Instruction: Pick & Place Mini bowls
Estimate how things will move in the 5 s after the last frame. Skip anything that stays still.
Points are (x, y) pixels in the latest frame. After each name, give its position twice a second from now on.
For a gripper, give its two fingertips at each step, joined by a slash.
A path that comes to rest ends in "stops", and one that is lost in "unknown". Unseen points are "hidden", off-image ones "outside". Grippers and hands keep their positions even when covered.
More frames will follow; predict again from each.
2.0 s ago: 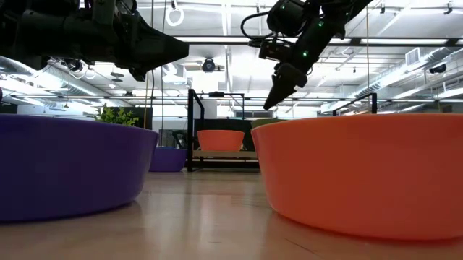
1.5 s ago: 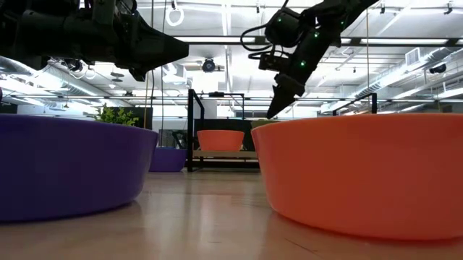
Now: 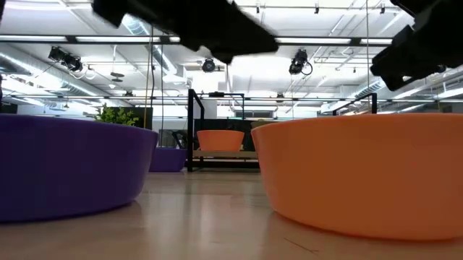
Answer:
orange bowl: (376, 176) (376, 176) (377, 172) (346, 151) (277, 115) (234, 110) (222, 118) (222, 124) (221, 133) (220, 139) (220, 139)
robot's left gripper: (274, 47)/(271, 42) (283, 123)/(246, 123) (287, 140)/(244, 149) (270, 148)/(268, 148) (267, 80)/(267, 80) (243, 103)/(243, 103) (234, 110)/(235, 110) (231, 121)/(231, 121) (231, 121)/(232, 121) (232, 117)/(237, 117) (238, 33)/(236, 26)
robot's right gripper: (375, 70)/(374, 70) (372, 76)/(372, 77) (373, 79)/(372, 79) (373, 80)/(373, 80) stops

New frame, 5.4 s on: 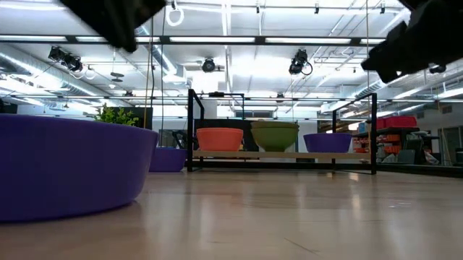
purple bowl: (54, 168) (54, 168) (54, 168) (123, 145) (191, 123) (259, 100) (270, 107) (281, 114) (303, 114) (310, 103) (322, 116)
robot's left gripper: (133, 51)/(122, 47) (20, 83)/(6, 80) outside outside (73, 125)/(70, 125) (226, 77)/(224, 77) (236, 75)/(234, 75) (258, 62)/(253, 61) (241, 69)/(225, 58) (235, 92)/(228, 88) (235, 92)/(227, 89)
robot's right gripper: (367, 65)/(366, 65) (338, 50)/(337, 50) (325, 79)/(324, 80) (324, 73)/(324, 73) (336, 62)/(333, 64) (352, 28)/(321, 41) (322, 54)/(299, 61) (319, 73)/(317, 74) (319, 111)/(319, 111) (304, 81)/(304, 81) (313, 106)/(313, 106)

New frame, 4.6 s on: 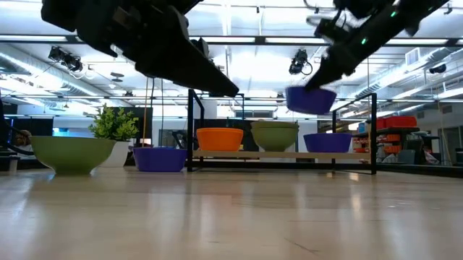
purple bowl: (310, 100) (326, 120) (326, 131) (327, 139) (328, 140) (328, 140) (328, 140) (328, 140) (328, 140) (328, 140) hidden
orange bowl: hidden hidden hidden hidden hidden hidden hidden hidden hidden (447, 153) (358, 140)
robot's left gripper: (236, 92)/(229, 88) (235, 92)/(227, 89) (235, 92)/(227, 89) (235, 93)/(227, 89) (235, 93)/(227, 89) (235, 92)/(228, 89) (236, 92)/(228, 89) (235, 93)/(227, 90) (235, 93)/(227, 90) (235, 93)/(227, 90) (265, 38)/(248, 27)
robot's right gripper: (304, 89)/(304, 89) (315, 111)/(315, 111) (316, 126)/(316, 126) (314, 130)/(315, 130) (305, 104)/(308, 105) (362, 44)/(357, 48) outside outside outside outside (421, 129)/(420, 129)

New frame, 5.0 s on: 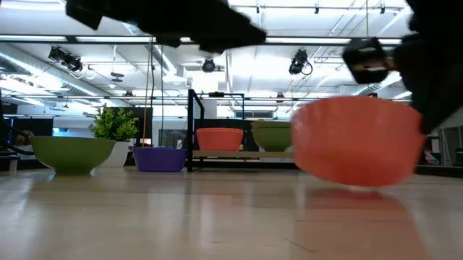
orange bowl: (358, 140) (316, 121) (300, 117) (286, 120) (257, 123) (243, 97) (234, 108) (225, 118) (222, 116) (220, 114) (214, 120)
robot's left gripper: (265, 38)/(248, 27) (291, 81)/(281, 82) (285, 89)/(283, 89) (273, 103)/(273, 103) (259, 101)/(259, 101) (249, 95)/(250, 95) (238, 111)/(238, 111) (236, 113)/(237, 113) (232, 114)/(232, 114) (234, 105)/(235, 106) (230, 112)/(231, 112)
robot's right gripper: (421, 129)/(420, 129) (362, 111)/(362, 111) (356, 111)/(355, 111) (334, 87)/(327, 86) (376, 18)/(351, 26) (414, 50)/(401, 52) (409, 59)/(404, 60) stops

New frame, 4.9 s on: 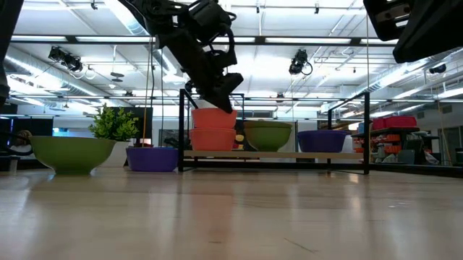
orange bowl: (214, 119) (215, 126) (216, 126) (216, 129) (216, 132) stops
robot's left gripper: (230, 111)/(230, 112) (230, 119)/(230, 119) (230, 120)/(231, 120) (230, 120)/(234, 121) (234, 119)/(235, 120) (237, 108)/(238, 108) (218, 26)/(218, 26) (61, 63)/(58, 63) (63, 101)/(52, 111) (67, 145)/(56, 153) (88, 144)/(83, 149)
robot's right gripper: (406, 60)/(400, 60) (406, 60)/(400, 60) (406, 60)/(400, 61) (406, 60)/(400, 61) (406, 60)/(400, 61) (406, 60)/(400, 61) (386, 98)/(381, 98) (357, 76)/(353, 76) stops

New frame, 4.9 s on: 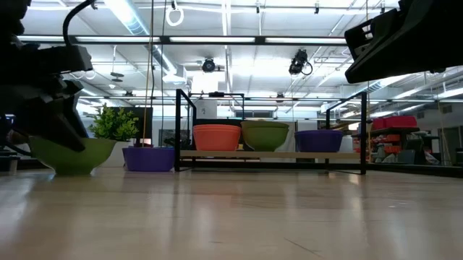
green bowl: (73, 155) (98, 151) (206, 104) (299, 65) (288, 83) (267, 105) (265, 117) (264, 127) stops
robot's left gripper: (87, 144)/(81, 150) (97, 139)/(96, 139) (175, 51)/(174, 51) (301, 40)/(300, 40) (292, 65)/(292, 65) (273, 93)/(273, 93) (269, 111)/(269, 112) (272, 118)/(273, 118) (271, 119)/(272, 120) (270, 97)/(274, 99) (223, 80)/(222, 80)
robot's right gripper: (356, 78)/(352, 79) (356, 78)/(352, 79) (367, 71)/(363, 71) (446, 42)/(440, 44) outside outside outside outside outside outside (453, 55)/(447, 57)

